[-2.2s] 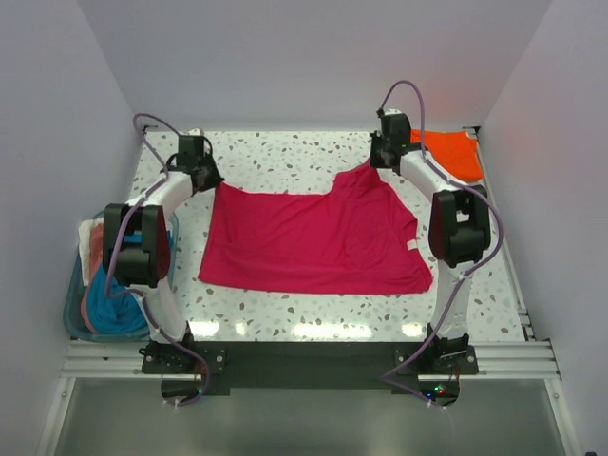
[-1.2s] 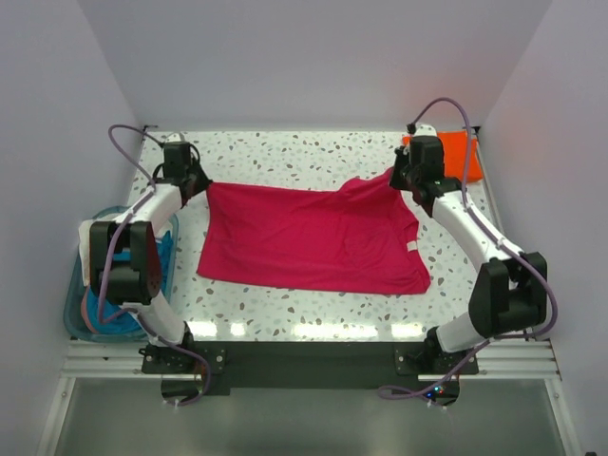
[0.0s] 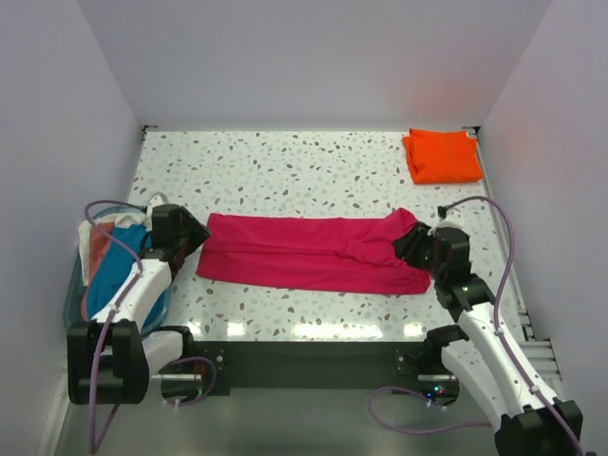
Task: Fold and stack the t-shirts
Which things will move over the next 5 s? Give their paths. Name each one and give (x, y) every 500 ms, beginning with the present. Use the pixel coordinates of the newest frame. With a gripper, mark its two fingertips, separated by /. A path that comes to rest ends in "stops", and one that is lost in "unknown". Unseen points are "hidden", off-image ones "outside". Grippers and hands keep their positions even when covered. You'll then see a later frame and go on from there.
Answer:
crimson t-shirt: (314, 254) (314, 254) (314, 254) (312, 249) (307, 242) (306, 241) (307, 241) (318, 239) (333, 237) stops
robot's left gripper: (196, 239)/(207, 229) (227, 221)/(236, 216) (238, 218)/(243, 216) (227, 237)/(230, 235) (241, 268)/(253, 261) (259, 228)/(270, 228) (260, 257)/(268, 259) (288, 273)/(298, 272) (307, 273)/(321, 271) (247, 237)/(262, 232) (242, 236)/(255, 233)
robot's right gripper: (394, 242)/(404, 245) (383, 230)/(394, 233) (390, 227)/(399, 230) (382, 215)/(390, 217) (336, 161)/(354, 160) (363, 157)/(382, 158) (366, 199)/(381, 201) (344, 169)/(358, 168) (332, 154)/(352, 150) (314, 138)/(329, 133) (328, 153)/(342, 150)

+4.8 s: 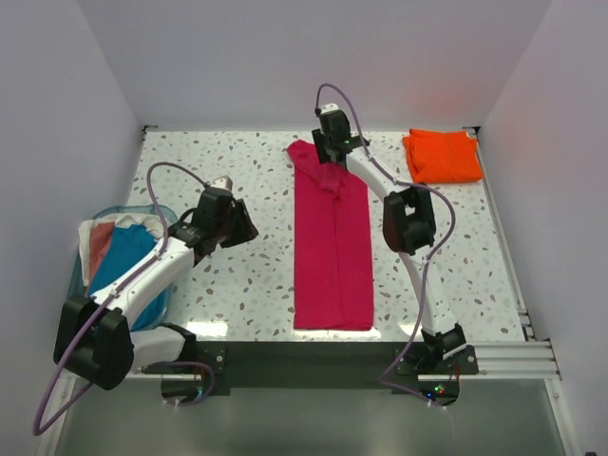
robot's right gripper: (325, 155)/(338, 151) (331, 156)/(343, 155) (338, 157)/(347, 157) (338, 159)/(346, 160) (336, 160)/(345, 160) (333, 157)/(342, 156) (334, 160)/(343, 158) (338, 156)/(347, 155) (324, 146)/(333, 145) (331, 158)/(340, 158) (334, 158)/(335, 158)

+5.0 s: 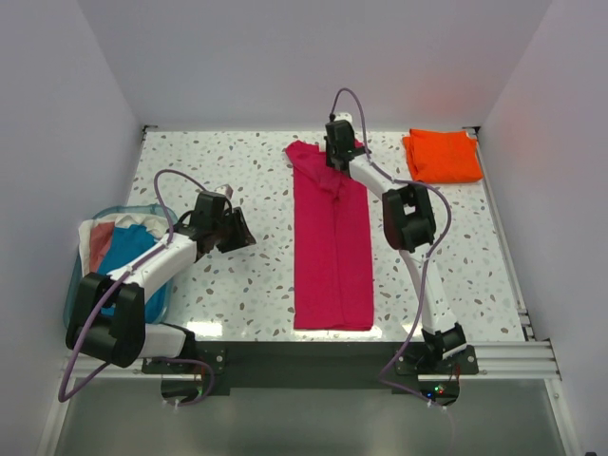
crimson t-shirt: (333, 237) (333, 237) (333, 237) (333, 237) (333, 237) (333, 237) (333, 237) (333, 237) (333, 238) (332, 245) (331, 222)
robot's left gripper: (244, 244)/(254, 241) (243, 244)/(254, 241) (244, 244)/(254, 241) (243, 244)/(254, 241) (243, 248)/(257, 243) (275, 283)/(287, 283) (290, 317)/(303, 319) (291, 319)/(304, 319) (303, 324)/(303, 324) (300, 333)/(300, 333) (309, 251)/(309, 251)
robot's right gripper: (334, 158)/(335, 158) (339, 158)/(339, 158) (350, 150)/(350, 150) (359, 165)/(359, 165) (351, 159)/(373, 161) (360, 222)/(380, 225) (369, 301)/(386, 306) (364, 318)/(375, 322) (368, 325)/(368, 325) (370, 329)/(370, 329) (358, 258)/(358, 258)

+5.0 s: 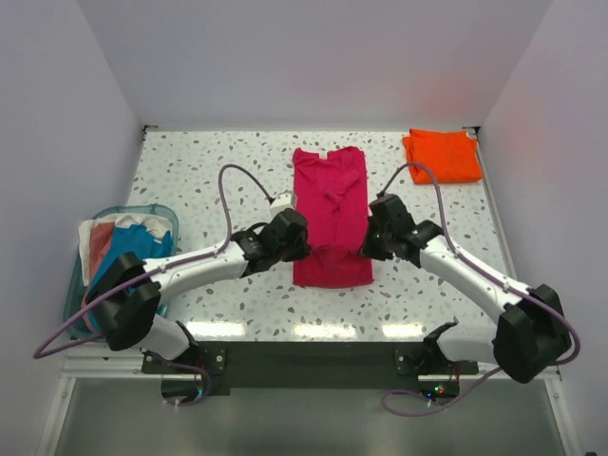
crimson t-shirt: (331, 219) (331, 212) (331, 209) (331, 208) (328, 211) (319, 223) (312, 236) stops
robot's left gripper: (308, 248)/(308, 248) (299, 213)/(299, 213) (286, 202)/(303, 197) (313, 215)/(313, 215) (308, 207)/(310, 207) (289, 231)/(291, 231) (283, 234)/(286, 233) (272, 224)/(289, 220) (255, 282)/(271, 277) (263, 290)/(274, 287) (273, 293)/(275, 293)
robot's right gripper: (359, 254)/(359, 254) (359, 214)/(359, 214) (360, 199)/(374, 206) (338, 208)/(341, 209) (339, 204)/(340, 205) (318, 229)/(320, 229) (337, 226)/(339, 227) (353, 230)/(356, 231) (348, 287)/(360, 291) (340, 294)/(351, 299) (340, 293)/(346, 296)

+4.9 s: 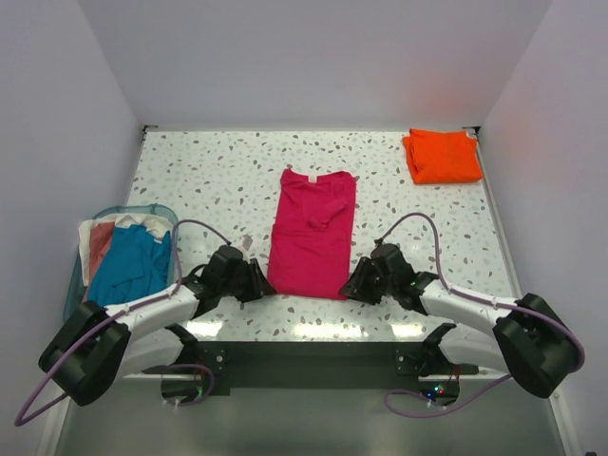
crimson t-shirt: (312, 236) (315, 239) (319, 247) (320, 249) (320, 249) (322, 234) (320, 216) (321, 216) (321, 216) (325, 211) (356, 178)
robot's left gripper: (270, 293)/(275, 292) (273, 299)/(273, 299) (267, 306)/(279, 304) (279, 308)/(285, 307) (283, 307)/(283, 307) (287, 249)/(287, 249) (288, 176)/(289, 176) (277, 179)/(287, 174) (300, 230)/(300, 230) (300, 216)/(301, 216) (277, 185)/(279, 185)
robot's right gripper: (339, 292)/(347, 295) (350, 297)/(350, 297) (356, 305)/(356, 305) (358, 308)/(358, 308) (361, 309)/(361, 309) (357, 255)/(357, 255) (360, 175)/(360, 175) (356, 187)/(377, 195) (345, 214)/(365, 221) (352, 215)/(352, 215) (379, 156)/(379, 156)

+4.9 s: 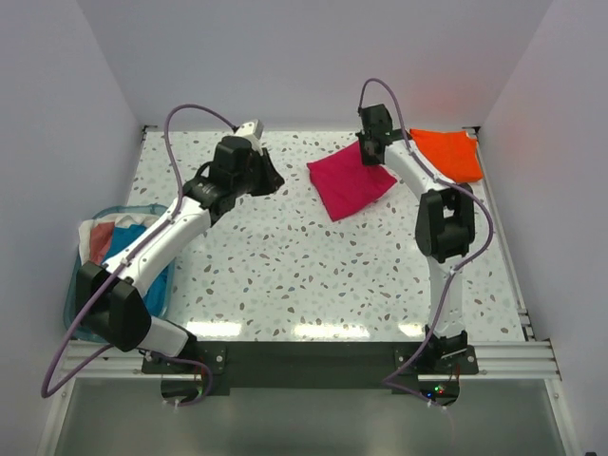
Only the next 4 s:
crimson t-shirt: (351, 180) (385, 162) (404, 152) (410, 148) (420, 143) (433, 149) (438, 153) stops
robot's left gripper: (280, 181)/(283, 180) (268, 196)/(271, 196) (268, 201)/(271, 201) (269, 204)/(271, 204) (269, 206)/(271, 206) (270, 209)/(273, 209) (270, 211)/(274, 211) (259, 218)/(263, 218) (243, 236)/(250, 236)
robot's right gripper: (373, 161)/(373, 161) (411, 134)/(411, 134) (424, 120)/(424, 120) (429, 119)/(429, 119) (439, 112)/(439, 112) (450, 125)/(479, 118) (441, 127)/(473, 125) (362, 174)/(395, 173) (361, 231)/(391, 232)

